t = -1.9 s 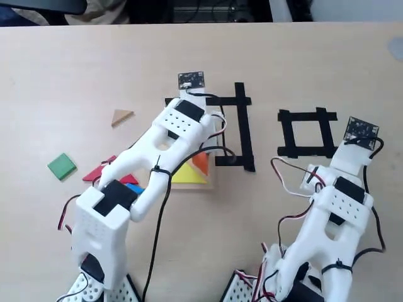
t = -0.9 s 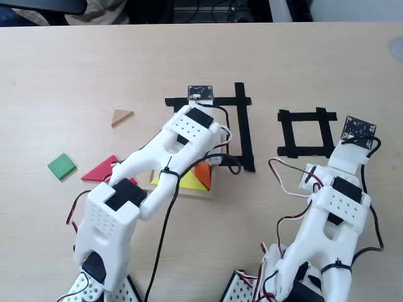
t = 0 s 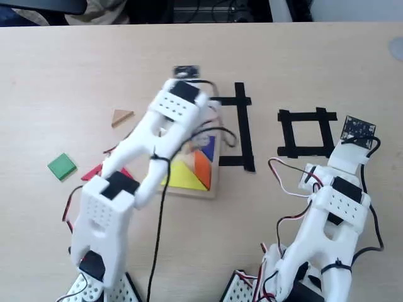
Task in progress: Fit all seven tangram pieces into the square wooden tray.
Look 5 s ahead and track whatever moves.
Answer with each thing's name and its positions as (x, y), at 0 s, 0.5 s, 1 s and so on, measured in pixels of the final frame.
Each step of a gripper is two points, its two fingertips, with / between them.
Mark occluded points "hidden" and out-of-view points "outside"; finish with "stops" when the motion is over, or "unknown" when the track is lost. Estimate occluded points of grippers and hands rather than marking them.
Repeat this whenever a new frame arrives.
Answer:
left gripper: (191, 148)/(185, 148) (181, 148)/(176, 148) (191, 152)/(186, 152) (196, 158)/(191, 158) (201, 162)/(196, 161) (209, 155)/(204, 155) (161, 168)/(156, 169) (113, 181)/(108, 182) (65, 194)/(60, 196) (67, 199)/(62, 202) (68, 203)/(63, 205)
right gripper: (323, 199)/(317, 197) (323, 199)/(317, 197) (322, 200)/(316, 198) (322, 201)/(315, 198) (322, 201)/(315, 198) (322, 201)/(315, 198) (289, 184)/(283, 182) (256, 167)/(250, 166) (223, 150)/(217, 150) (214, 153)/(208, 153) (210, 155)/(203, 155)

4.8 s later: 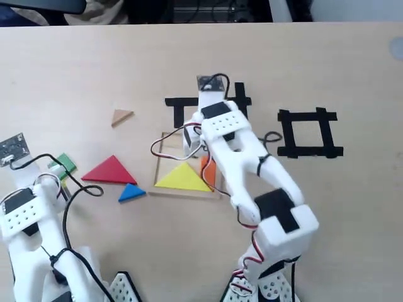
square wooden tray: (188, 165) (190, 162) (192, 159) stops
large yellow triangle: (184, 179) (186, 176) (188, 174) (190, 172) stops
orange parallelogram: (208, 171) (210, 168) (212, 165) (214, 163) stops
left gripper: (68, 203)/(64, 205) (67, 203)/(63, 205) (67, 203)/(62, 205) (66, 203)/(62, 205) (66, 203)/(62, 205) (66, 203)/(62, 205) (65, 202)/(61, 204) (62, 199)/(57, 201) outside (59, 132)/(53, 133) (99, 116)/(93, 115)
right gripper: (209, 155)/(203, 155) (212, 154)/(203, 156) (214, 152)/(204, 156) (216, 151)/(204, 156) (216, 148)/(203, 153) (215, 146)/(202, 151) (216, 138)/(202, 143) (219, 127)/(206, 131) (212, 138)/(200, 144) (245, 138)/(233, 141) (264, 143)/(251, 144)

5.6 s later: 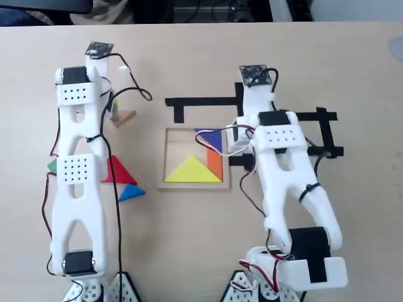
small brown triangle: (123, 117) (125, 117) hidden hidden hidden hidden (137, 116) (137, 116) (137, 116) hidden hidden
left gripper: (115, 120)/(110, 118) (117, 120)/(111, 119) (124, 126)/(119, 125) (132, 133)/(126, 131) (142, 134)/(137, 132) (137, 122)/(132, 120) (103, 134)/(98, 133) (70, 192)/(65, 194) (51, 229)/(47, 232) (54, 231)/(50, 234) (55, 231)/(50, 234)
right gripper: (258, 152)/(244, 154) (257, 154)/(244, 156) (257, 153)/(244, 156) (257, 153)/(244, 156) (257, 153)/(243, 156) (256, 154)/(243, 156) (236, 146)/(223, 149) (187, 128)/(175, 133) (154, 118)/(143, 125) (144, 122)/(132, 128) (145, 123)/(132, 129)

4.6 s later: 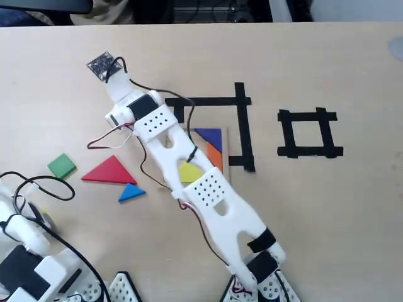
small brown triangle: hidden hidden hidden hidden hidden (137, 116) (137, 116) (137, 116) (137, 116) (137, 119) (138, 125)
left gripper: (55, 231)/(50, 234) (55, 231)/(50, 234) (55, 231)/(50, 234) (54, 200)/(49, 204) (53, 170)/(48, 173) (52, 140)/(47, 143) (85, 123)/(80, 125) (118, 106)/(113, 107) (133, 106)/(127, 107) (137, 111)/(132, 111) (139, 117)/(133, 118)
right gripper: (142, 123)/(130, 129) (145, 123)/(133, 129) (148, 123)/(135, 129) (172, 108)/(158, 113) (196, 92)/(180, 96) (220, 76)/(202, 80) (229, 95)/(212, 98) (238, 113)/(222, 116) (234, 115)/(219, 118) (241, 114)/(225, 117) (241, 114)/(225, 117)

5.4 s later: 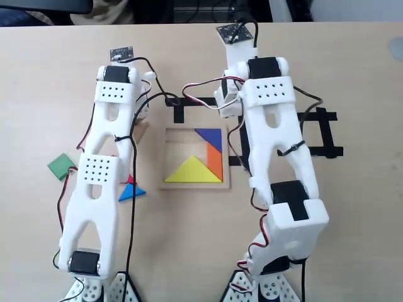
small brown triangle: (139, 130) (139, 145) (139, 145) (139, 145) (139, 145) (139, 145) hidden hidden hidden hidden hidden
left gripper: (140, 122)/(134, 123) (139, 134)/(133, 134) (123, 129)/(117, 130) (60, 160)/(54, 162) (35, 225)/(30, 228) (38, 238)/(33, 241) stops
right gripper: (241, 114)/(225, 117) (241, 114)/(225, 117) (229, 113)/(213, 116) (185, 127)/(170, 131) (142, 138)/(127, 141) (143, 138)/(126, 140) (137, 147)/(118, 149) (138, 150)/(118, 151) (145, 144)/(122, 145) (145, 145)/(122, 147) (144, 145)/(123, 148)

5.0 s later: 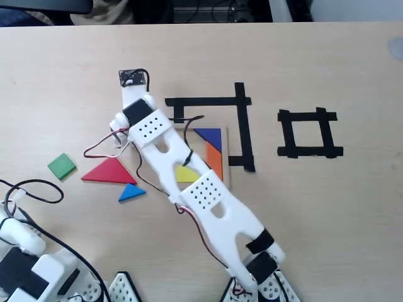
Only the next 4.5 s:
small brown triangle: hidden hidden hidden hidden hidden (130, 148) (170, 142) (197, 145) (199, 155) (198, 154)
right gripper: (144, 145)/(123, 148) (141, 147)/(122, 151) (141, 147)/(124, 151) (140, 147)/(127, 150) (139, 146)/(127, 149) (137, 143)/(126, 146) (177, 135)/(166, 138) (204, 139)/(192, 142) (206, 149)/(194, 153) (205, 147)/(192, 151)

